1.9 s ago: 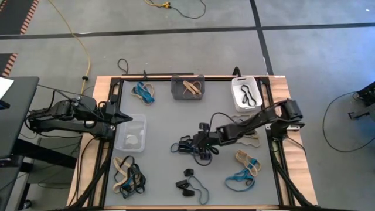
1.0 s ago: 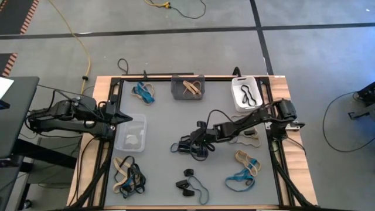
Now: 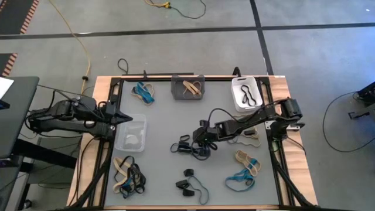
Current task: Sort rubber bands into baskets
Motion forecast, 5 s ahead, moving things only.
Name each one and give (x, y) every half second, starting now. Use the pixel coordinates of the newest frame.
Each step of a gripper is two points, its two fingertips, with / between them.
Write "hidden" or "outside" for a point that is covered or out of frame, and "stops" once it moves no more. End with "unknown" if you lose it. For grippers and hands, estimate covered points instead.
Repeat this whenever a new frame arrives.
robot's right gripper: (195, 143)/(195, 139) (199, 142)/(199, 137) (199, 138)/(199, 138) (206, 120)/(206, 119) (236, 94)/(236, 93) (248, 97)/(248, 96) (248, 98)/(250, 97) (245, 97)/(249, 94) (234, 101)/(238, 97) (218, 123)/(220, 117) (207, 152)/(206, 145)

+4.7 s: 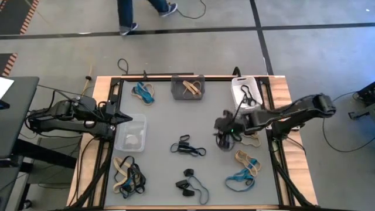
long black rubber band: (192, 150) (192, 150) (192, 150) (192, 150) (192, 150) (193, 149) (194, 147) (196, 145) (201, 136) (204, 127) (214, 103)
robot's right gripper: (213, 135)/(214, 129) (205, 159)/(204, 152) (203, 163)/(203, 155) (203, 162)/(203, 154) (202, 162)/(202, 155) (201, 156)/(201, 150) (202, 151)/(202, 151) (202, 147)/(202, 147) (199, 138)/(199, 138) (205, 120)/(205, 120) (221, 97)/(221, 97)

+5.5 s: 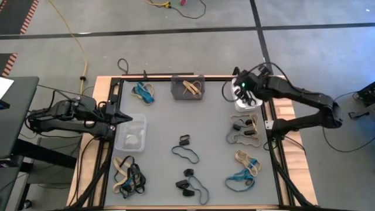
robot's right gripper: (247, 77)/(248, 77) (252, 85)/(252, 85) (247, 91)/(248, 90) (241, 94)/(246, 89) (213, 114)/(216, 107) (197, 133)/(198, 125) (189, 139)/(189, 131) (186, 137)/(186, 136) (196, 124)/(196, 124) (226, 103)/(226, 103) (247, 92)/(248, 91)

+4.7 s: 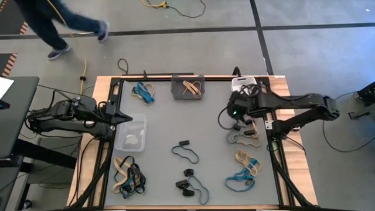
wide black rubber band: (184, 143) (184, 143) (184, 143) (184, 143) (184, 143) (184, 143) (184, 143) (184, 143) (184, 143) (188, 136) (200, 121)
robot's left gripper: (134, 120)/(134, 120) (134, 120)/(134, 120) (134, 120)/(134, 120) (134, 120)/(134, 120) (134, 120)/(134, 120) (134, 120)/(134, 120) (134, 120)/(134, 120) (134, 116)/(134, 116) (135, 114)/(135, 114) (138, 117)/(138, 117) (146, 122)/(146, 122)
robot's right gripper: (239, 96)/(239, 96) (248, 92)/(249, 91) (250, 97)/(251, 96) (249, 96)/(252, 93) (246, 96)/(251, 93) (226, 104)/(230, 100) (211, 123)/(213, 117) (195, 140)/(196, 134) (186, 144)/(186, 139) (186, 139)/(186, 138) (194, 125)/(194, 124)

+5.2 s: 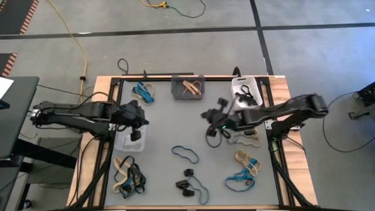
wide black rubber band: (204, 115) hidden hidden hidden hidden hidden hidden hidden (243, 98) stops
blue rubber band: (185, 154) (185, 154) (185, 154) (185, 154) (186, 154) (186, 154) (186, 154) (186, 154) (186, 154) (186, 154) (179, 145)
robot's left gripper: (149, 123)/(149, 123) (160, 128)/(160, 128) (168, 148)/(168, 148) (178, 158)/(177, 158) (182, 153)/(179, 159) (180, 155)/(179, 155) (180, 153)/(180, 153) (177, 145)/(177, 145) (179, 148)/(177, 154) (179, 153)/(179, 155) (173, 138)/(173, 138)
robot's right gripper: (205, 112)/(205, 112) (235, 90)/(235, 90) (245, 87)/(246, 87) (249, 90)/(249, 90) (246, 94)/(247, 94) (245, 95)/(248, 93) (241, 91)/(247, 88) (228, 105)/(232, 100) (218, 120)/(222, 114) (210, 135)/(212, 128) (209, 140)/(211, 134)

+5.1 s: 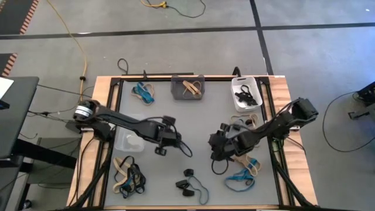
blue rubber band: (178, 142) hidden hidden hidden hidden hidden (131, 134) (131, 134) (131, 134) (131, 134) hidden
blue rubber band: (199, 189) (199, 189) (199, 189) (199, 189) (199, 189) (199, 189) (199, 189) (198, 188) (197, 186) (192, 177) (180, 156)
robot's left gripper: (170, 134)/(170, 134) (141, 122)/(141, 122) (128, 126)/(128, 126) (125, 133)/(125, 133) (141, 135)/(142, 140) (172, 147)/(171, 154) (191, 168)/(188, 175) (199, 178)/(196, 184) (198, 179)/(197, 179) (188, 159)/(188, 159) (154, 127)/(154, 127)
robot's right gripper: (209, 142)/(211, 136) (208, 143)/(210, 136) (208, 144)/(210, 137) (208, 149)/(210, 142) (208, 151)/(210, 144) stops

